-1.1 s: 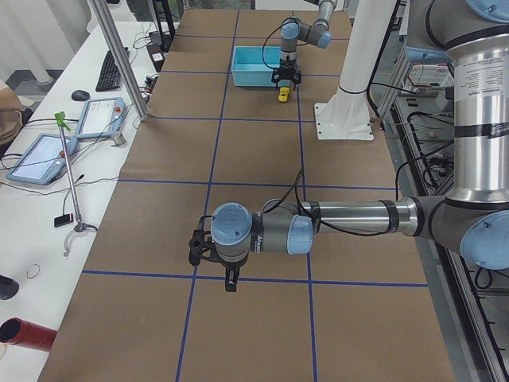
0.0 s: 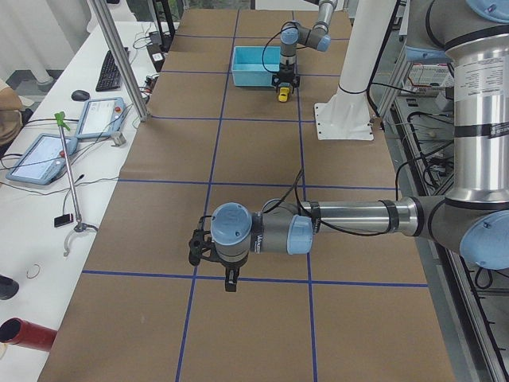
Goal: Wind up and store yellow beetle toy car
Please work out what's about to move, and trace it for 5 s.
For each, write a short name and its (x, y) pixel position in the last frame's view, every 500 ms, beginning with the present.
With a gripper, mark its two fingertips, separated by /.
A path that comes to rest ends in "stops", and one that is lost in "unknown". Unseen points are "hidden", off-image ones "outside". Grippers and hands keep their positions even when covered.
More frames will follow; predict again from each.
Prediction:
yellow beetle toy car: (283, 95) (279, 81) (275, 67) (272, 54) (270, 46) (266, 59) (267, 67) stops
robot's right gripper: (292, 96)/(277, 95) (287, 96)/(280, 95) (283, 82)/(275, 81) (275, 55)/(267, 55) (273, 50)/(266, 50) (267, 63)/(260, 63) (270, 72)/(263, 72) (273, 72)/(262, 73) (271, 59)/(256, 58) (253, 24)/(243, 19) (250, 8)/(249, 3)

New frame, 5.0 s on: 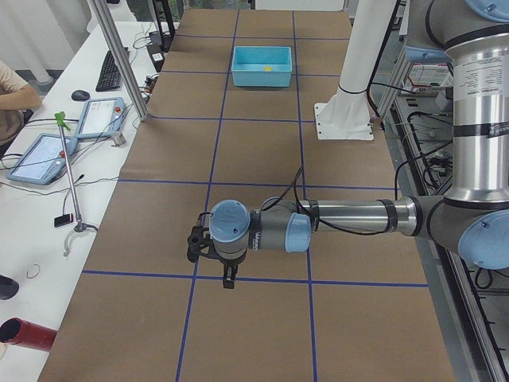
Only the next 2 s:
robot's right gripper: (250, 8)/(249, 3) (254, 12)/(256, 7) stops

